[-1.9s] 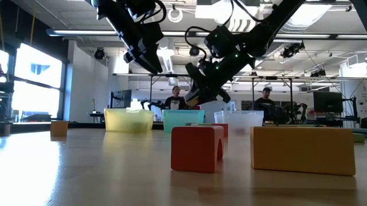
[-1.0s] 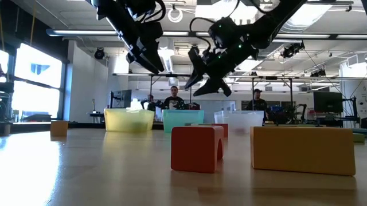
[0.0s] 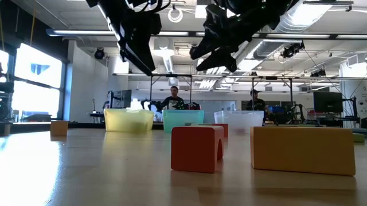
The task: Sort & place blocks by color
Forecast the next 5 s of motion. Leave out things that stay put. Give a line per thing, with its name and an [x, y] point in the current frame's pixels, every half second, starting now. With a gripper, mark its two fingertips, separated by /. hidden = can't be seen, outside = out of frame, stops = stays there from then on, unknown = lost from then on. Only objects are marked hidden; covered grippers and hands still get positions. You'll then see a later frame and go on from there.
yellow block: [200, 130] [200, 130] [200, 130] [200, 130] [200, 130] [201, 129] [186, 83] [185, 56] [184, 40] [183, 40] [181, 42]
robot's left gripper: [151, 74]/[153, 71] [148, 69]/[152, 61] [145, 67]/[151, 58] [146, 67]/[151, 58] [146, 68]/[152, 59] [147, 68]/[151, 59] [152, 65]/[153, 58] [167, 59]/[168, 53] [178, 51]/[178, 44] [182, 47]/[182, 41] [183, 44]/[183, 41]
robot's right gripper: [193, 60]/[197, 70] [197, 64]/[195, 68] [201, 105]/[196, 105] [205, 123]/[200, 122] [206, 131]/[201, 130] [205, 128]/[203, 130] [189, 79]/[190, 83] [187, 41]/[188, 46] [187, 37]/[188, 42] stops

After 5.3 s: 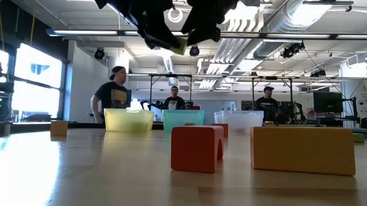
yellow block: [179, 46] [162, 69] [147, 97] [140, 103] [133, 109] [132, 126] stops
small red block: [220, 130] [220, 130] [220, 130] [220, 130] [220, 130] [220, 130] [220, 130] [221, 130] [221, 122] [219, 103] [228, 103]
robot's left gripper: [179, 50]/[179, 48] [160, 72]/[161, 72] [145, 98]/[147, 98] [137, 105]/[140, 105] [132, 107]/[137, 107] [135, 107]/[141, 106] [141, 93]/[146, 92] [146, 83]/[151, 81] stops
robot's right gripper: [183, 34]/[187, 45] [185, 43]/[190, 50] [190, 54]/[196, 60] [196, 59]/[202, 66] [205, 79]/[211, 85] [211, 91]/[219, 98] [213, 114]/[223, 117] [217, 132]/[227, 132] [222, 129]/[227, 129] [213, 102]/[216, 102] [230, 104]/[233, 103]

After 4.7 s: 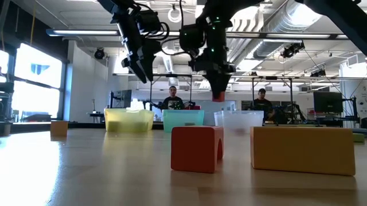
small red block: [218, 97] [235, 106] [240, 110] [244, 122] [245, 127] stops
robot's left gripper: [146, 83]/[151, 81] [146, 83]/[151, 81] [146, 83]/[151, 81] [147, 82]/[151, 81] [144, 82]/[147, 80] [141, 80]/[141, 78] [143, 77]/[142, 75] stops
robot's right gripper: [218, 99]/[221, 98] [233, 110]/[236, 109] [237, 114]/[241, 113] [234, 105]/[240, 104] [230, 91]/[236, 91] [233, 81]/[238, 81] [257, 55]/[255, 66] [269, 8]/[256, 36] [307, 62]/[285, 77] [319, 139]/[301, 130] [326, 171]/[310, 157]

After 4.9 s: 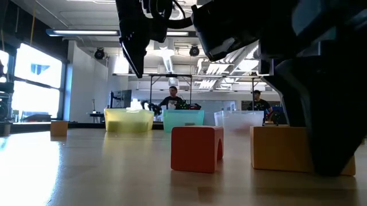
long orange block: [302, 151] [303, 128] [235, 60] [209, 38] [203, 40] [202, 45] [199, 43] [197, 41] [195, 47] [189, 63] [183, 86]
robot's left gripper: [140, 77]/[140, 74] [140, 77]/[140, 74] [144, 75]/[142, 69] [170, 65]/[167, 59] [186, 56]/[184, 50] [189, 54]/[185, 49] [193, 46]/[189, 39] [198, 40]/[194, 34] [196, 41]/[194, 38] [186, 59]/[185, 59] [180, 95]/[181, 95]
robot's right gripper: [329, 172]/[309, 155] [319, 141]/[307, 135] [241, 64]/[241, 65] [214, 43]/[215, 45] [210, 46]/[211, 48] [207, 52]/[208, 54] [203, 53]/[203, 54] [199, 47]/[200, 50] [198, 47]/[200, 51] [204, 53]/[206, 54] [208, 59]/[212, 59]

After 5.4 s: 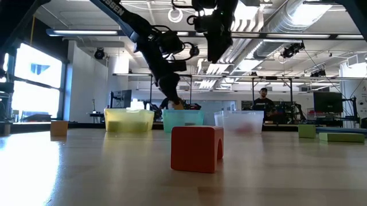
long orange block: [178, 106] [180, 125] stops
red rectangular block: hidden hidden hidden hidden hidden hidden hidden [204, 120] [220, 96] [231, 102] [239, 122]
robot's left gripper: [176, 103]/[177, 104] [170, 94]/[173, 96] [165, 54]/[168, 54] [152, 32]/[155, 30] [149, 33]/[152, 31] [150, 32]/[154, 29] [150, 32]/[154, 29] [150, 33]/[154, 29] [145, 37]/[151, 33] [131, 51]/[138, 48] [116, 66]/[124, 65]
robot's right gripper: [210, 62]/[213, 64] [208, 56]/[210, 62] [210, 72]/[210, 78] [206, 103]/[201, 105] [204, 118]/[198, 118] [210, 134]/[204, 132] [206, 136]/[203, 134] [211, 125]/[211, 125] [224, 91]/[224, 91] [241, 106]/[241, 105] [241, 112]/[243, 111]

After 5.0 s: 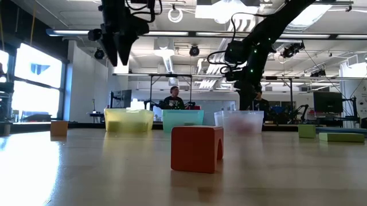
red rectangular block: [239, 122] [241, 130] stops
orange cube: [59, 129] [59, 129] [59, 129] [59, 129] [54, 128] [49, 128] [42, 128] [42, 128] [112, 105] [161, 88] [170, 82]
robot's left gripper: [116, 66]/[124, 65] [86, 85]/[93, 87] [69, 103]/[76, 106] [61, 114]/[67, 117] [62, 119]/[67, 122] [53, 117]/[57, 120] [42, 125]/[42, 129] [45, 126]/[44, 128] [117, 107]/[118, 107] [163, 86]/[165, 84] [173, 83]/[176, 82]
robot's right gripper: [241, 112]/[243, 111] [241, 112]/[243, 111] [243, 113]/[245, 112] [243, 113]/[245, 112] [243, 113]/[245, 112] [243, 113]/[245, 112] [243, 113]/[245, 112] [243, 106]/[246, 105] [233, 92]/[238, 94] [228, 91]/[234, 92] [224, 89]/[231, 90]

